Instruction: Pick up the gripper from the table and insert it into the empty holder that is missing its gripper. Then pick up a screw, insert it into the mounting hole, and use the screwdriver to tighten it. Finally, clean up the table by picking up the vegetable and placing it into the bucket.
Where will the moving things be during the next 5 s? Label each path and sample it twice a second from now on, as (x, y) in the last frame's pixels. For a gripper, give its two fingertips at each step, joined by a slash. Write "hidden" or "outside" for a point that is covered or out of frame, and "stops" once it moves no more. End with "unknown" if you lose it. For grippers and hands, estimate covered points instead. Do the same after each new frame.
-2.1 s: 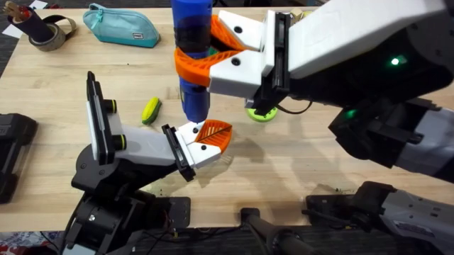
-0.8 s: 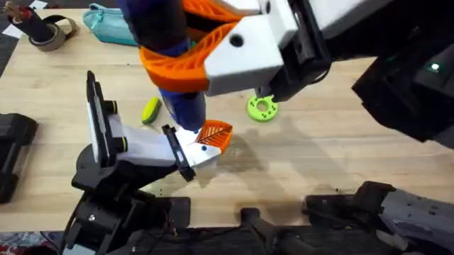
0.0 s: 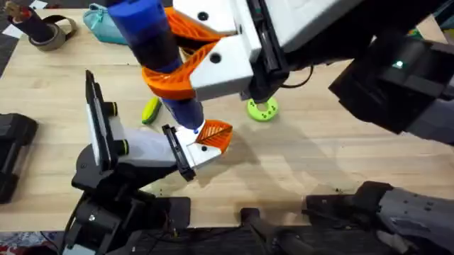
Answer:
blue electric screwdriver: (160, 51) (157, 50) (161, 58) (162, 65) (162, 67) stops
right gripper: (143, 70)/(149, 18) (140, 68)/(147, 17) (147, 77)/(152, 26) (150, 84)/(154, 33) (149, 87)/(153, 35) (149, 87)/(153, 35) (149, 87)/(153, 35) (149, 87)/(153, 36) (150, 88)/(154, 36) stops

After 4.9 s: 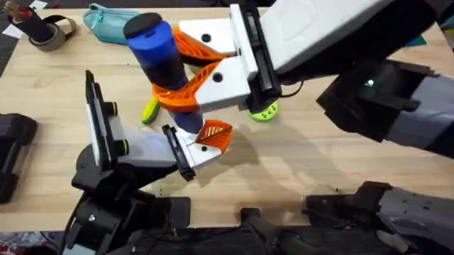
blue electric screwdriver: (165, 67) (165, 67) (166, 68) (167, 69) (167, 69) (167, 69) (168, 70) (172, 73) (177, 70) (178, 67) (176, 64)
right gripper: (152, 86)/(157, 35) (152, 86)/(157, 35) (152, 86)/(157, 36) (153, 88)/(157, 38) (153, 88)/(157, 38) (153, 88)/(157, 38) (154, 88)/(159, 38) (159, 91)/(164, 42) (163, 87)/(170, 40) (163, 80)/(172, 37) (160, 75)/(170, 33)

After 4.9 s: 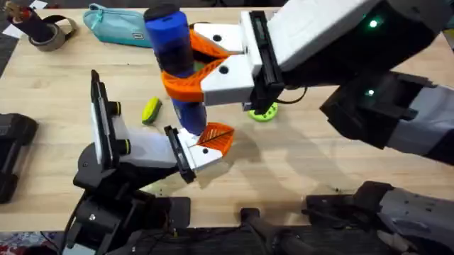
blue electric screwdriver: (177, 62) (171, 69) (168, 71) (166, 70) (165, 63) (163, 57) (163, 53) (165, 54) (167, 57) stops
right gripper: (162, 74)/(171, 33) (155, 82)/(164, 37) (153, 87)/(159, 40) (151, 87)/(156, 39) (150, 81)/(156, 31) (148, 75)/(156, 24) (147, 70)/(154, 20) (148, 71)/(156, 22) (151, 72)/(158, 25) (152, 74)/(159, 28) (152, 74)/(159, 29)

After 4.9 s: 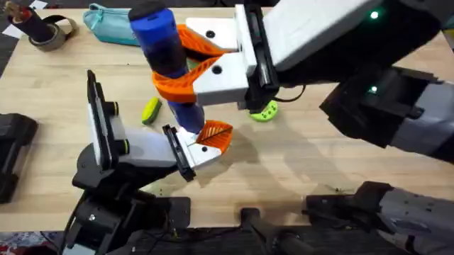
blue electric screwdriver: (169, 59) (167, 60) (167, 61) (167, 61) (158, 46) (171, 32) (182, 22) (182, 19) (196, 22) (230, 29) (266, 39)
left gripper: (233, 126)/(233, 128) (233, 126)/(233, 128) (233, 126)/(233, 128) (233, 126)/(233, 128) (233, 126)/(233, 128) (233, 126)/(233, 128) (233, 126)/(233, 128) (233, 126)/(233, 128) (229, 122)/(231, 125) (220, 113)/(225, 118) (208, 102)/(217, 109)
right gripper: (152, 74)/(160, 29) (151, 73)/(157, 30) (151, 73)/(157, 30) (151, 73)/(157, 30) (137, 56)/(146, 13) (141, 30)/(151, 0) (144, 6)/(162, 0) (143, 1)/(162, 0) (159, 6)/(178, 1) (203, 20)/(221, 2) (246, 38)/(264, 10)

